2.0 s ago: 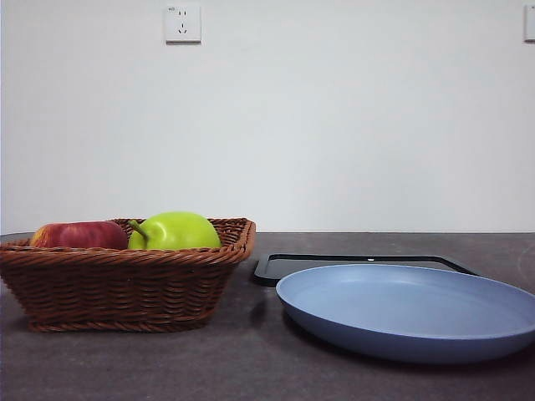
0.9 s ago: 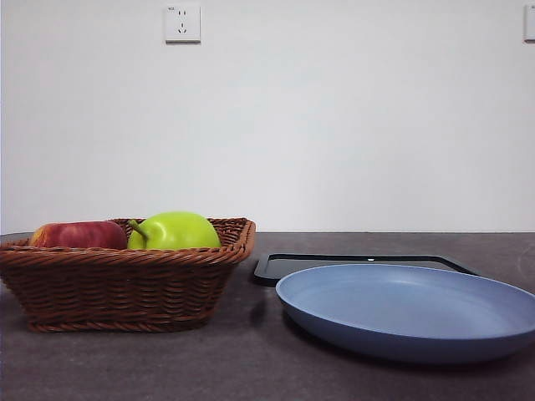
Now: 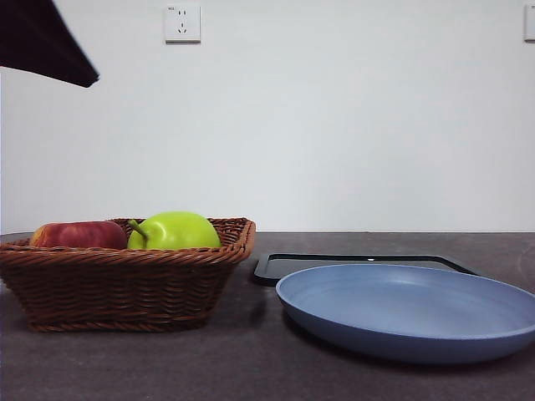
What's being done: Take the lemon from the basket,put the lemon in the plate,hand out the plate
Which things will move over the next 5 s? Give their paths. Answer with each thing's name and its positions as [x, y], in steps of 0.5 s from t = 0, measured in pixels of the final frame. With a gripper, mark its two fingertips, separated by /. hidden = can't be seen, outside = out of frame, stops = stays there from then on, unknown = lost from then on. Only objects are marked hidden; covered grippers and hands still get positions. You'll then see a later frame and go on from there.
blue plate: [411, 312] [412, 312] [425, 309] [435, 268] [437, 245] [429, 232] [422, 226] [426, 233] [429, 249] [388, 237] [351, 251]
yellow-green lemon: hidden hidden hidden hidden hidden [178, 130] [329, 92] [397, 158] [407, 214] [370, 213] [342, 234]
left gripper: [89, 85]/[98, 78] [90, 98]/[126, 53] [91, 102]/[133, 48] [113, 141]/[160, 105] [138, 219]/[183, 211] [152, 156]/[199, 153] [297, 100]/[366, 85] [359, 160]/[441, 153] [330, 124]/[405, 103] outside outside
right gripper: outside [495, 293]/[530, 321] [521, 292]/[533, 312] outside outside outside outside outside outside [425, 216]/[435, 221] [421, 249]/[429, 255]

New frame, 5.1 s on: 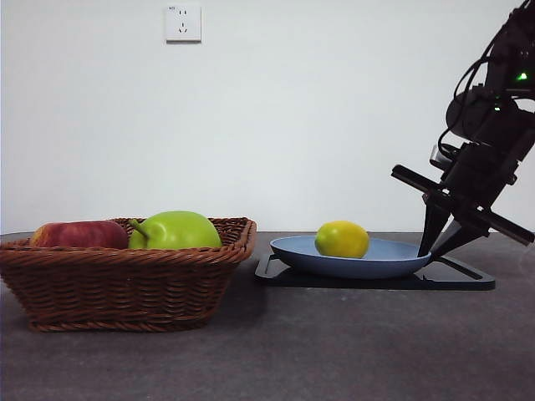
right gripper: [420, 256]/[427, 262] [411, 229]/[446, 247] [448, 92]/[454, 93] [456, 4]/[461, 6] [503, 15]/[507, 22] stops

